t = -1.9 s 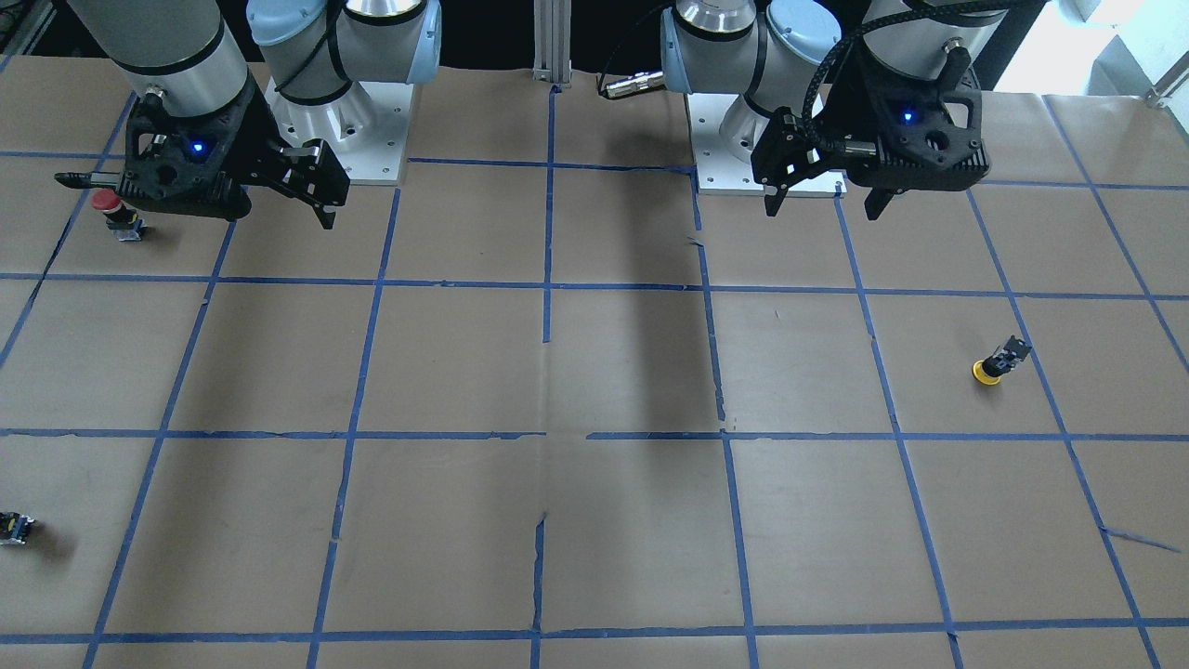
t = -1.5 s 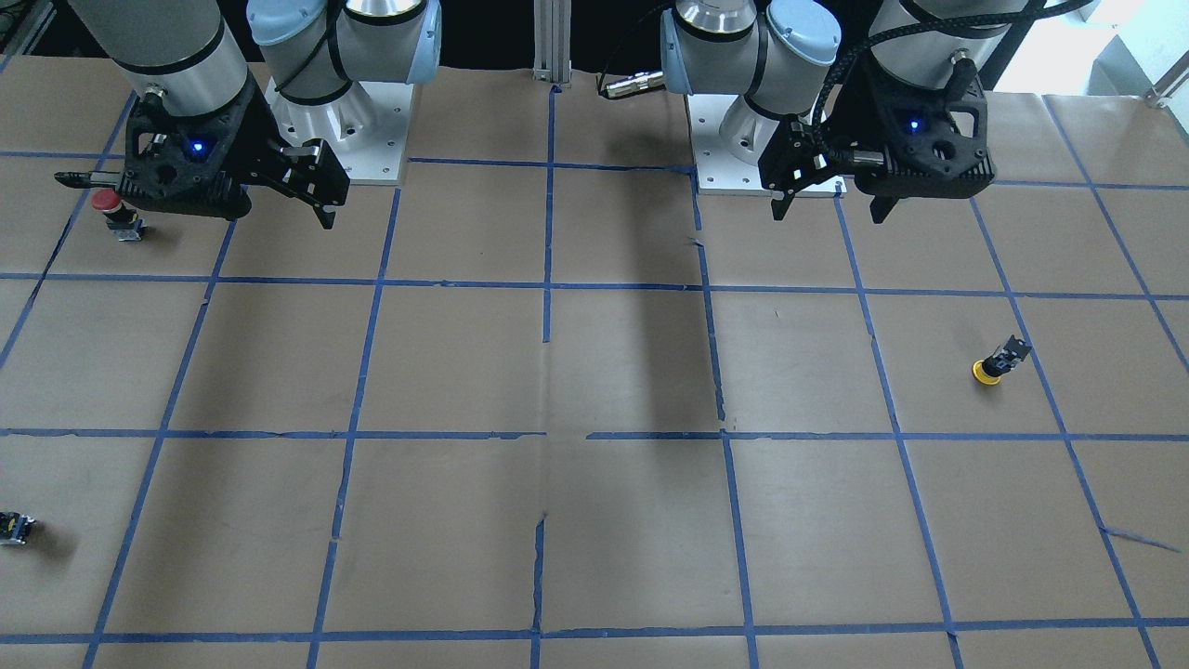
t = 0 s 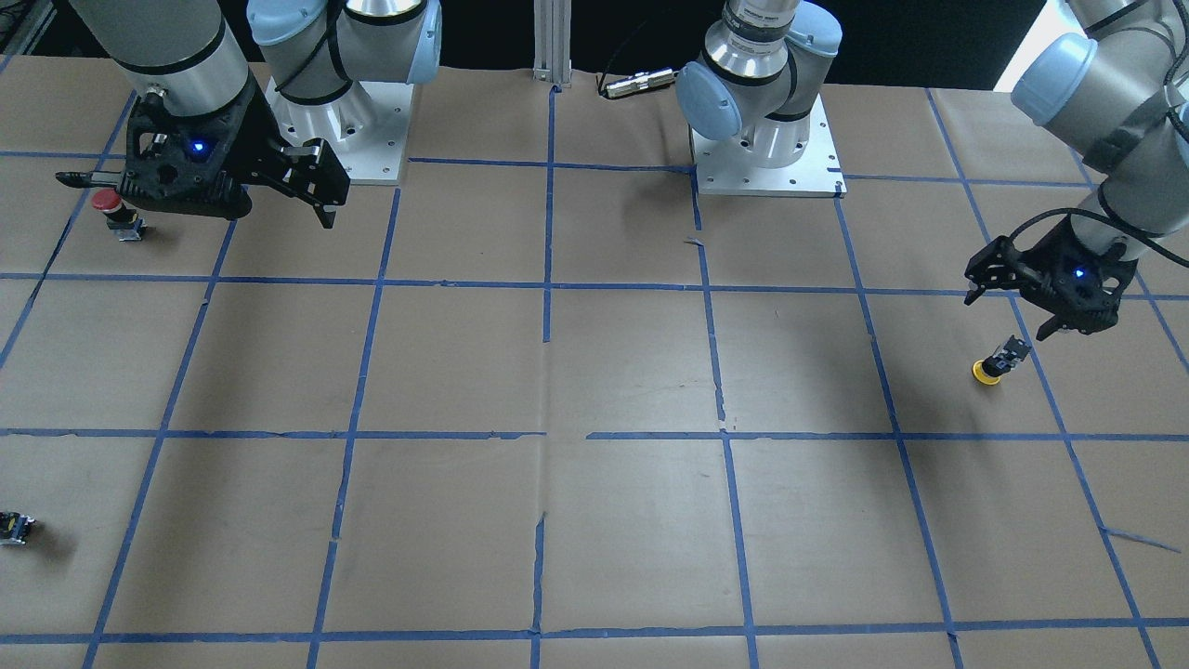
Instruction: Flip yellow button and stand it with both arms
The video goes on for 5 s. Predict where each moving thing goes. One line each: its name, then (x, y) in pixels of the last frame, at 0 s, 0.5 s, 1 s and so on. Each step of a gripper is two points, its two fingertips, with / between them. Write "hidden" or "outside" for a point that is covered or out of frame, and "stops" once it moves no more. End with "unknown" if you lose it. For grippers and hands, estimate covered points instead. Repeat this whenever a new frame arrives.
yellow push button: (999, 361) (999, 361) (999, 361) (999, 361) (980, 356) (897, 336) (813, 316) (680, 253) (581, 196) (531, 153) (500, 126)
robot's left gripper: (1035, 331)/(969, 300) (1042, 354)/(988, 310) (1036, 373)/(988, 326) (1024, 370)/(991, 336) (1013, 370)/(996, 353) (971, 354)/(954, 334) (847, 321)/(830, 299) (690, 258)/(675, 235) (586, 193)/(575, 169) (530, 150)/(524, 125) (522, 135)/(520, 106)
robot's right gripper: (326, 221)/(238, 214) (326, 222)/(239, 214) (326, 221)/(239, 214) (326, 221)/(239, 214) (326, 221)/(239, 213) (326, 221)/(239, 214) (311, 230)/(224, 220) (280, 252)/(199, 237) (301, 269)/(242, 248) (318, 273)/(296, 236) (356, 229)/(349, 188)

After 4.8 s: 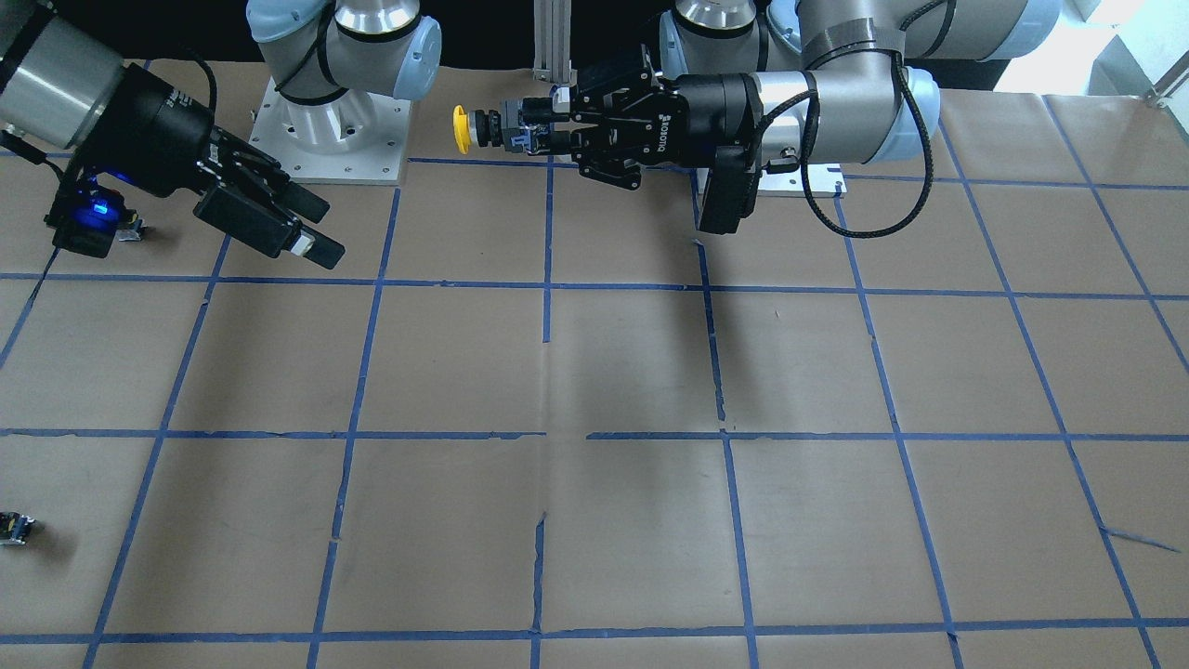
yellow push button: (502, 128) (498, 122) (495, 115) (494, 113) (494, 112) (494, 112) (494, 111) (494, 110) (494, 110) (439, 137) (376, 168)
robot's left gripper: (523, 141)/(520, 113) (520, 131)/(519, 102) (516, 128)/(514, 98) (515, 127)/(514, 97) (515, 127)/(514, 97) (515, 126)/(514, 96) (515, 125)/(513, 95) (515, 125)/(513, 94) (515, 125)/(513, 95) (522, 138)/(518, 80) (549, 167)/(532, 100)
robot's right gripper: (338, 254)/(327, 213) (382, 200)/(376, 161) (442, 172)/(428, 134) (454, 148)/(442, 109) (458, 133)/(446, 92) (465, 137)/(454, 98) (465, 133)/(455, 96) (470, 126)/(463, 99) (472, 123)/(467, 104) (469, 126)/(464, 107) (390, 169)/(388, 148)

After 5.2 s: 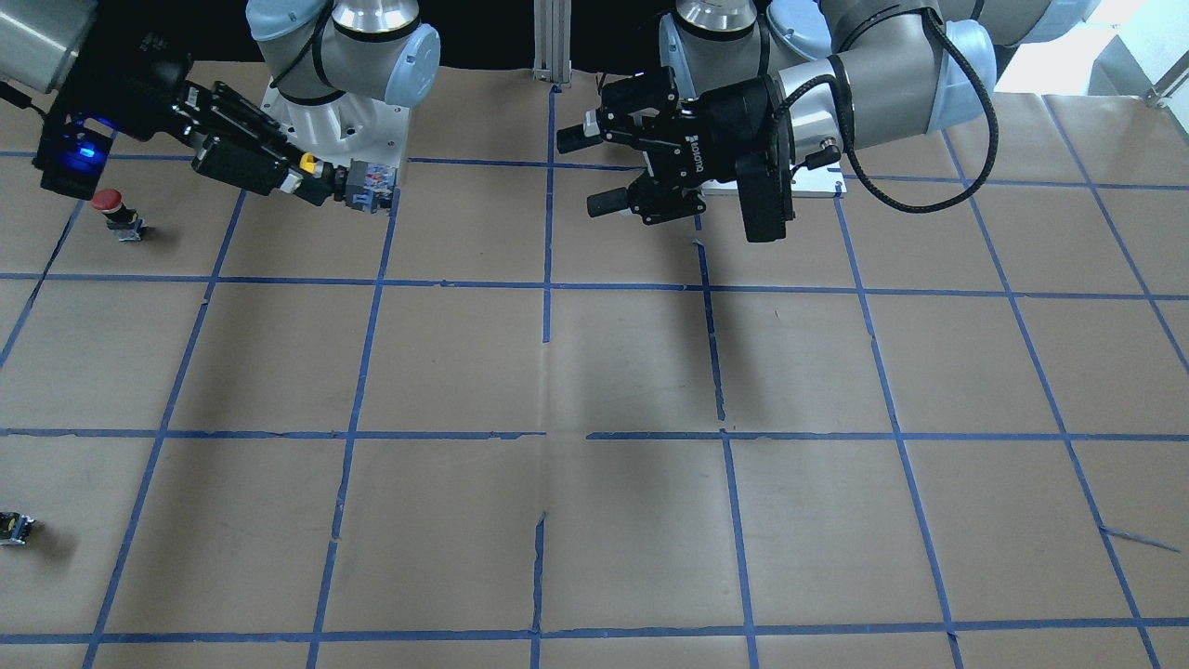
yellow push button: (347, 182) (228, 254) (135, 310) (56, 357) (63, 362) (66, 360) (68, 355) stops
robot's left gripper: (586, 206)/(558, 147) (706, 271)/(654, 241) (858, 282)/(785, 274) (922, 249)/(831, 248) (909, 244)/(820, 244) (897, 239)/(808, 236) (881, 236)/(791, 231) (886, 214)/(795, 212) (904, 210)/(811, 213) stops
robot's right gripper: (324, 194)/(321, 176) (209, 263)/(193, 252) (124, 316)/(97, 311) (53, 360)/(19, 362) (58, 366)/(22, 369) (73, 361)/(38, 363) (67, 349)/(32, 350) (73, 344)/(18, 344) (65, 338)/outside (57, 336)/outside (137, 326)/(69, 306)

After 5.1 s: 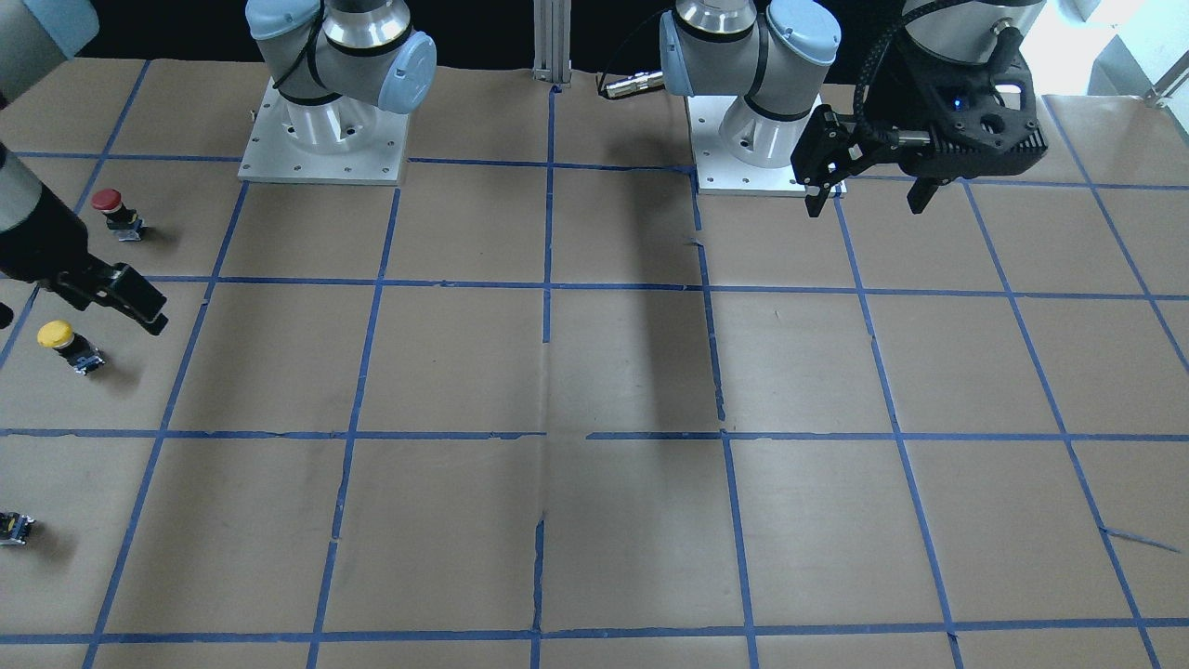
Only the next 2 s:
robot's right gripper: (158, 326)/(90, 304) (244, 291)/(166, 271) (285, 218)/(203, 203) (331, 181)/(248, 174) (341, 180)/(258, 175)

